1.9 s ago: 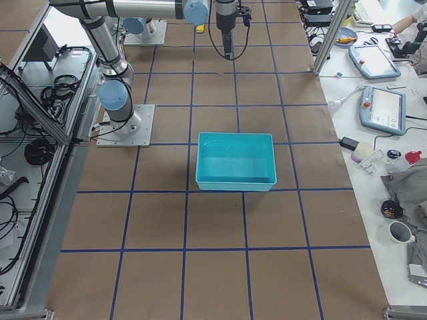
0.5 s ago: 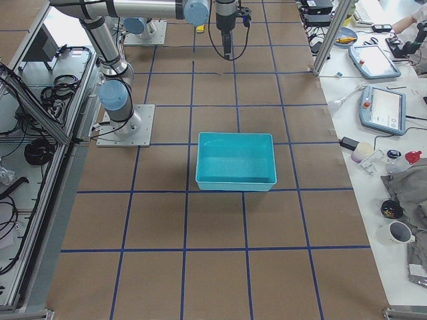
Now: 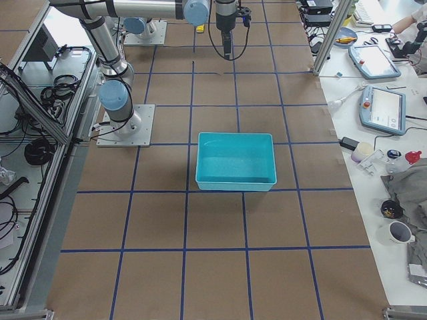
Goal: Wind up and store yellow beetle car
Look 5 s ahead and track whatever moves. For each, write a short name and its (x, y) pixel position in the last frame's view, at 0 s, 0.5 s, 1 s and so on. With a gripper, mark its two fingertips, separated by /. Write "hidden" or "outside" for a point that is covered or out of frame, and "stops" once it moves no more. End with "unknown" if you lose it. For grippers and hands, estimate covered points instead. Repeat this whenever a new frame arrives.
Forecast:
robot's left gripper: outside outside outside outside outside (205, 5)/(191, 1) (203, 16)/(189, 12) (201, 21)/(188, 17) (206, 20)/(193, 19) (208, 22)/(196, 21) (207, 24)/(195, 23)

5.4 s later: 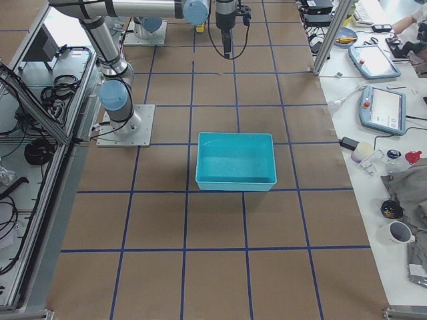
yellow beetle toy car: (200, 27) (201, 26) (202, 26) (202, 25) (202, 25) (202, 23) (202, 22) (202, 21) stops
robot's left gripper: (205, 25)/(196, 25) (205, 25)/(199, 24) (205, 25)/(200, 24) (205, 25)/(200, 25) (206, 24)/(200, 24) (205, 22)/(200, 22) (206, 20)/(201, 20) stops

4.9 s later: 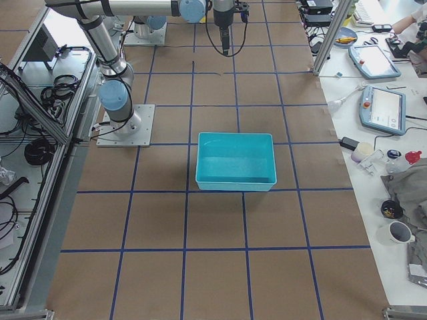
yellow beetle toy car: (202, 18) (202, 18) (202, 21) (202, 26) (202, 34) (202, 59) (203, 83) (203, 98) stops
robot's left gripper: (205, 17)/(200, 17) (206, 17)/(200, 16) (206, 16)/(201, 16) (208, 15)/(199, 14) (209, 13)/(197, 12) (209, 13)/(197, 12) (208, 11)/(195, 11) outside outside outside outside
robot's right gripper: (224, 42)/(226, 55) (224, 42)/(226, 55) (224, 43)/(226, 55) (224, 42)/(226, 55) (224, 42)/(226, 55) (218, 42)/(219, 55) (215, 42)/(216, 55) (214, 44)/(216, 57) (210, 51)/(219, 63) (202, 67)/(216, 76) (193, 83)/(209, 89)

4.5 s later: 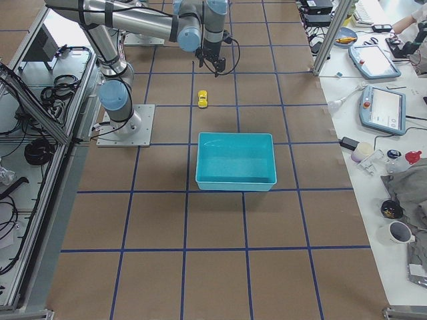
yellow beetle toy car: (203, 99) (203, 99) (203, 99) (203, 99) (205, 99) (207, 100) (222, 106) (236, 112) (240, 129) (241, 148) (241, 160)
robot's right gripper: (201, 68)/(215, 77) (193, 84)/(209, 90) (194, 93)/(210, 95) (197, 96)/(213, 98) (198, 98)/(211, 99) (204, 99)/(211, 100) (220, 102)/(228, 103) (234, 111)/(244, 113) (234, 139)/(244, 141) (238, 154)/(248, 156) (237, 158)/(247, 160)

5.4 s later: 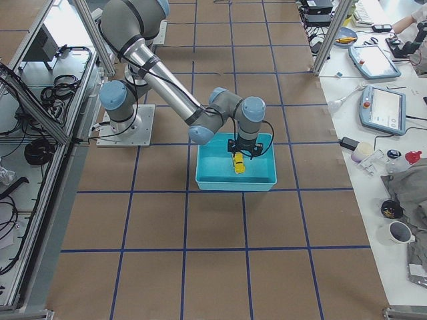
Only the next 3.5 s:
robot's right gripper: (235, 157)/(250, 159) (234, 145)/(254, 150) (228, 127)/(240, 141) (224, 109)/(230, 125) (227, 85)/(231, 101) (227, 70)/(227, 86) (225, 61)/(223, 75) (223, 56)/(222, 71)

